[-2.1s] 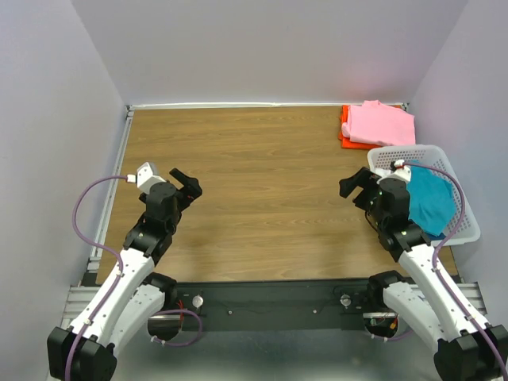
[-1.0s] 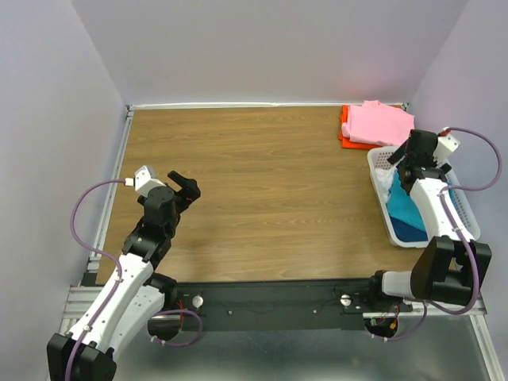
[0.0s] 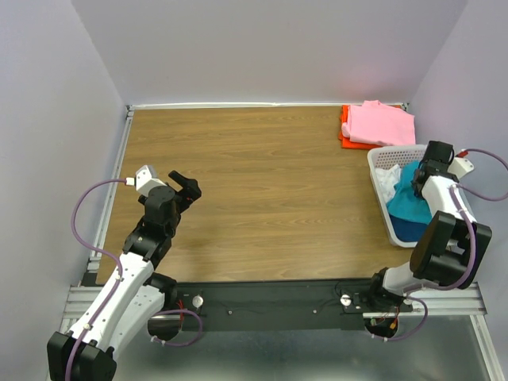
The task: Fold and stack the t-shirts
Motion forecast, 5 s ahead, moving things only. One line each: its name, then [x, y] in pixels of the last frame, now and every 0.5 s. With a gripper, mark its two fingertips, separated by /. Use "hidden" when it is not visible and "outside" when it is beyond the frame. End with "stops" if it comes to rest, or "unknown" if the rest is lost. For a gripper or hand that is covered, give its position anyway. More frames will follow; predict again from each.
teal t-shirt: [419, 194] [426, 169] [401, 106] [279, 134] [252, 196] [252, 196] [252, 196] [252, 196] [255, 195] [254, 195] [249, 192]
robot's left gripper: [174, 195]/[194, 180] [173, 195]/[194, 180] [176, 194]/[197, 180] [179, 200]/[198, 186] [178, 212]/[196, 195] [181, 229]/[199, 211] [191, 207]/[191, 207] [192, 207]/[192, 207] [192, 209]/[192, 209] [190, 205]/[190, 205] [190, 202]/[190, 202]
robot's right gripper: [424, 193]/[425, 194] [453, 151]/[453, 151] [415, 88]/[415, 88] [272, 134]/[275, 132] [307, 167]/[333, 167] [302, 173]/[327, 176] [261, 179]/[284, 172] [242, 186]/[258, 178] [256, 180]/[261, 179] [256, 179]/[262, 177] [255, 184]/[255, 184]

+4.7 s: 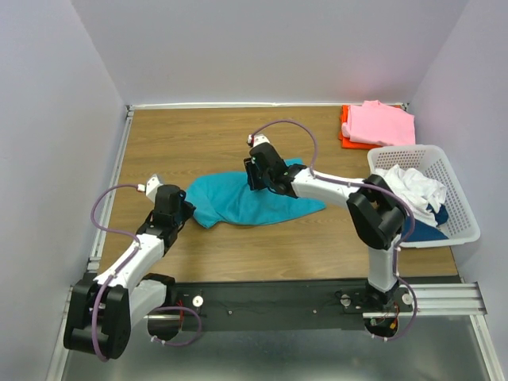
teal t-shirt: [254, 195] [246, 190] [242, 176] [238, 183] [237, 211] [240, 221] [240, 221] [238, 220] [238, 198] [235, 178] [217, 219]
robot's left gripper: [190, 204]/[190, 204] [189, 194]/[189, 194] [163, 145]/[163, 145] [130, 149]/[130, 149] [184, 173]/[184, 173] [183, 184]/[183, 184] [182, 183]/[182, 183] [180, 183]/[180, 183] [155, 139]/[155, 139] [88, 138]/[88, 138] [73, 156]/[73, 156]
robot's right gripper: [248, 182]/[257, 179] [262, 175]/[262, 175] [292, 135]/[292, 135] [304, 137]/[304, 137] [272, 168]/[285, 166] [291, 197]/[316, 198] [296, 213]/[312, 215] [303, 211]/[303, 211] [322, 146]/[322, 146] [379, 124]/[379, 124] [391, 131]/[391, 131]

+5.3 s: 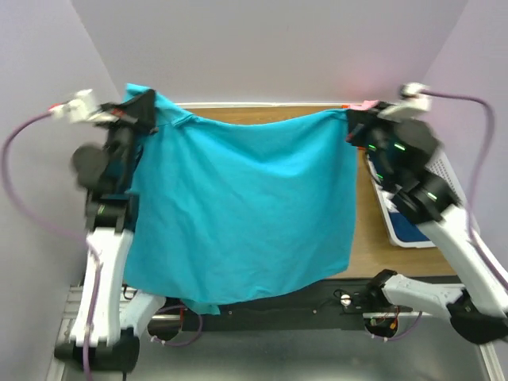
teal t-shirt: [240, 203] [248, 208] [251, 200] [251, 200] [251, 191] [252, 178] [252, 171] stops
robot's left gripper: [152, 89]/[152, 89] [179, 143]/[200, 132] [184, 153]/[205, 143] [190, 178]/[211, 169] [194, 167]/[214, 157] [197, 154]/[216, 144] [193, 149]/[214, 138] [220, 225]/[242, 216] [225, 249]/[245, 233] [198, 239]/[209, 223] [205, 229]/[205, 229]
robot's right gripper: [349, 110]/[349, 110] [311, 148]/[334, 154] [307, 158]/[330, 163] [307, 178]/[329, 182] [304, 178]/[326, 183] [303, 160]/[325, 165] [306, 150]/[328, 155] [317, 167]/[340, 174] [318, 167]/[340, 174] [320, 165]/[342, 172] [322, 170]/[345, 178]

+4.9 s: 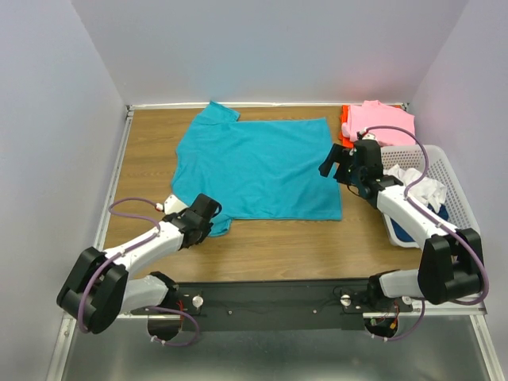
teal t-shirt: [252, 170] [253, 169] [253, 168] [254, 167] [255, 167] [255, 162] [256, 159] [255, 156] [255, 156] [255, 156] [254, 167]
robot's left gripper: [204, 230]/[204, 230] [209, 220]/[209, 220] [210, 211]/[210, 211] [211, 204]/[211, 204] [210, 198]/[210, 198] [208, 185]/[208, 185] [205, 169]/[205, 169] [202, 160]/[202, 160] [195, 162]/[210, 154] [194, 161]/[215, 149] [203, 170]/[223, 160]
robot's right gripper: [321, 167]/[344, 175] [327, 185]/[349, 195] [328, 209]/[347, 220] [330, 212]/[342, 219] [335, 215]/[335, 215] [333, 198]/[333, 198] [328, 180]/[328, 180] [327, 171]/[327, 171] [327, 166]/[335, 169] [315, 162]/[337, 170] [301, 172]/[322, 178]

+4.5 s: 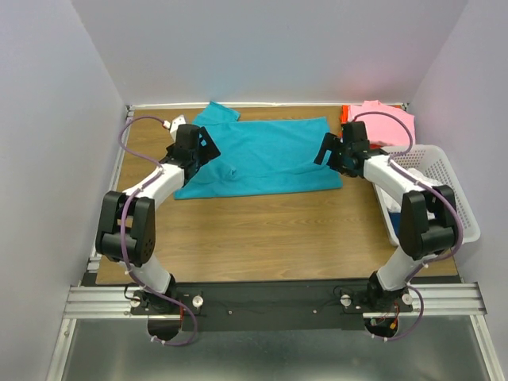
teal t-shirt: [255, 156] [254, 167] [254, 179] [252, 195] [248, 198] stops
robot's left gripper: [194, 161]/[215, 149] [203, 170]/[223, 160] [199, 193]/[218, 181] [194, 215]/[213, 201] [186, 194]/[205, 178] [187, 127]/[206, 113] [188, 136]/[206, 125] [192, 141]/[204, 134] [197, 139]/[199, 138] [198, 139]/[198, 139] [197, 146]/[197, 146]
robot's right gripper: [315, 162]/[337, 170] [301, 172]/[322, 178] [305, 188]/[326, 195] [309, 209]/[331, 217] [309, 191]/[330, 199] [309, 148]/[331, 157] [313, 150]/[334, 160] [314, 152]/[336, 161] [313, 152]/[335, 159] [308, 139]/[327, 143] [312, 146]/[317, 147]

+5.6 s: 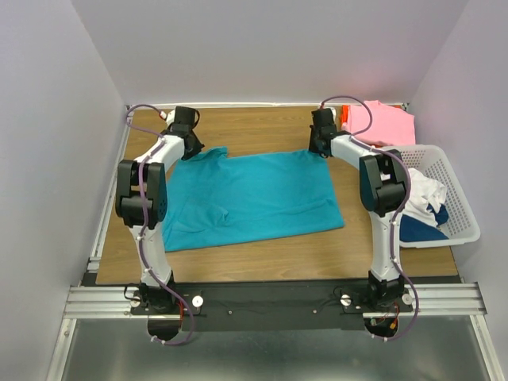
teal t-shirt: [249, 198] [250, 200] [252, 207] [252, 209] [252, 211] [252, 211] [253, 208] [256, 200] [262, 204] stops
robot's left gripper: [195, 153]/[195, 153] [192, 160]/[192, 160] [187, 185]/[187, 185] [185, 200]/[185, 200] [187, 207]/[187, 207] [182, 222]/[199, 205] [196, 208]/[215, 193] [218, 167]/[236, 156] [257, 152]/[278, 147] [215, 126]/[239, 118] [201, 197]/[223, 188]
robot's right gripper: [314, 149]/[314, 149] [317, 150]/[317, 150] [324, 159]/[324, 159] [327, 162]/[327, 162] [329, 173]/[330, 173] [320, 176]/[345, 182] [297, 179]/[319, 180] [297, 207]/[319, 210] [268, 253]/[289, 245] [269, 183]/[294, 183] [250, 159]/[273, 156]

